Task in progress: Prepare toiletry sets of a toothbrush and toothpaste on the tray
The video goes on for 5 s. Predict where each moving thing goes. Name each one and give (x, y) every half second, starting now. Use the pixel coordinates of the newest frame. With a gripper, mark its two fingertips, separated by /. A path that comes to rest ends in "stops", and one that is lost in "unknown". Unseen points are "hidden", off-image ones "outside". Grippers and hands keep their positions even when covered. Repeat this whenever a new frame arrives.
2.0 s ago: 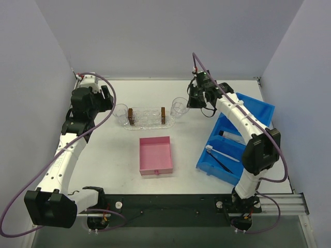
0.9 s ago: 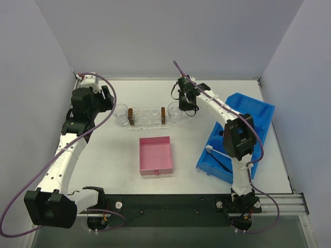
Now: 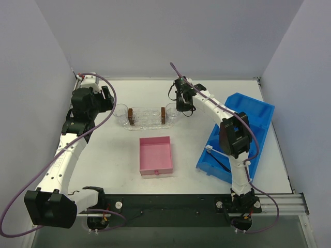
robot's left gripper: (100, 99)/(113, 98) (100, 99)/(113, 98) (100, 99)/(113, 98) (100, 99)/(113, 98) (100, 99)/(113, 98) (103, 99)/(115, 98) (112, 101)/(124, 100) (110, 110)/(122, 109) (110, 111)/(122, 111) (105, 112)/(118, 111) (106, 116)/(118, 116)
robot's right gripper: (180, 111)/(181, 111) (179, 111)/(181, 111) (178, 110)/(182, 110) (175, 110)/(184, 110) (172, 109)/(183, 109) (187, 109)/(199, 108) (220, 119)/(231, 121) (224, 126)/(235, 128) (224, 139)/(234, 137) (224, 136)/(229, 134) (228, 133)/(231, 132)

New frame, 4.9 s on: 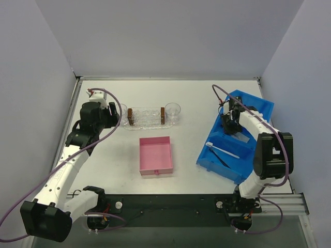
toothpaste tube with red cap: (237, 135) (242, 132) (245, 119) (237, 111) (216, 110) (209, 109) (206, 108) (198, 100) (187, 88) stops
robot's left gripper: (106, 116)/(118, 115) (107, 118)/(119, 117) (123, 114)/(134, 115) (160, 103)/(170, 108) (196, 101)/(204, 106) (203, 107)/(210, 111) (209, 110)/(211, 111) (201, 103)/(203, 103) (191, 87)/(192, 86) stops
robot's right gripper: (227, 134)/(231, 133) (232, 126)/(236, 125) (236, 110)/(240, 110) (232, 101)/(236, 102) (213, 99)/(217, 100) (206, 98)/(209, 99) (203, 96)/(207, 98) (211, 91)/(221, 95) (204, 101)/(211, 106) (199, 94)/(203, 99) (193, 93)/(195, 97)

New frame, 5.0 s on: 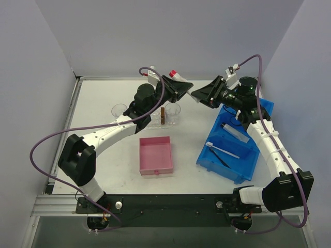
toothpaste tube with red cap: (185, 87) (184, 86) (188, 91) (183, 106) (171, 124) (168, 128) (164, 128) (162, 125) (162, 123) (162, 123) (166, 117)
robot's left gripper: (191, 86)/(192, 84) (191, 86)/(193, 83) (173, 92)/(179, 85) (154, 97)/(165, 103) (163, 114)/(172, 127) (164, 125)/(170, 137) (168, 129)/(170, 133) (163, 125)/(166, 128) (164, 124)/(167, 127) (164, 124)/(167, 126) (151, 114)/(162, 120)
robot's right gripper: (193, 93)/(195, 97) (193, 93)/(194, 94) (196, 96)/(197, 96) (196, 106)/(197, 106) (179, 124)/(180, 124) (173, 126)/(174, 126) (173, 121)/(177, 121) (169, 108)/(175, 109) (167, 109)/(171, 109) (166, 110)/(169, 111) (170, 107)/(171, 107)

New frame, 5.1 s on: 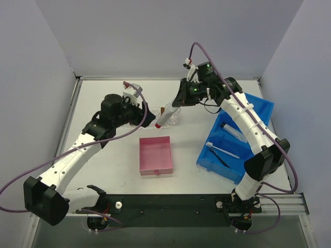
toothpaste tube with red cap: (168, 114) (164, 103) (161, 100) (158, 102) (155, 103) (156, 104) (156, 104) (155, 105) (155, 108) stops
robot's left gripper: (144, 111)/(155, 116) (123, 113)/(136, 113) (118, 116)/(132, 116) (115, 116)/(129, 117) (114, 119)/(128, 120) stops
robot's right gripper: (172, 105)/(174, 105) (167, 90)/(169, 89) (160, 95)/(161, 95) (157, 98)/(158, 97) (155, 97)/(156, 97) (155, 99)/(157, 98) (154, 99)/(156, 98) (154, 100)/(155, 99) (153, 103)/(154, 102) stops

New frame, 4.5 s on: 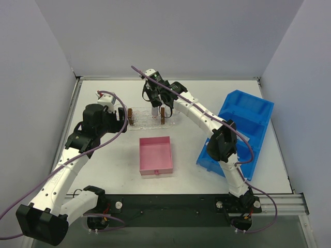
robot's right gripper: (153, 103)/(154, 102) (153, 103)/(154, 102) (152, 105)/(153, 104) (150, 106)/(155, 103) (147, 105)/(157, 100) (157, 91)/(169, 87) (221, 109)/(233, 111) (227, 132)/(238, 131) (223, 134)/(233, 132) (221, 132)/(230, 128) (221, 133)/(223, 132)

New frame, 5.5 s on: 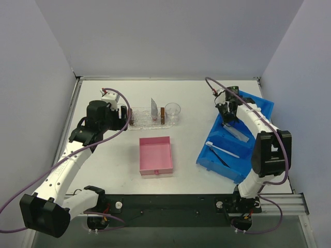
toothpaste tube with black cap: (235, 132) (235, 132) (235, 132) (237, 129) (234, 126) (232, 126) (231, 124) (231, 123) (230, 123) (229, 122) (231, 120)
blue compartment bin: (236, 135) (236, 135) (236, 135) (236, 133) (233, 131) (232, 131) (230, 129) stops
white toothbrush: (222, 149) (222, 149) (222, 149) (222, 146) (220, 146) (219, 146) (218, 143) (217, 143) stops
black toothbrush: (220, 158) (220, 158) (220, 158) (219, 154) (217, 153) (216, 153) (214, 150) (213, 149) stops
robot's right gripper: (225, 122)/(226, 121) (228, 123)/(231, 122) (224, 130)/(234, 127) (220, 130)/(230, 126) (217, 129)/(225, 126) (216, 125)/(225, 120) (214, 125)/(223, 119) (215, 125)/(222, 119) (217, 123)/(224, 117) (219, 120)/(222, 118) (224, 114)/(228, 112)

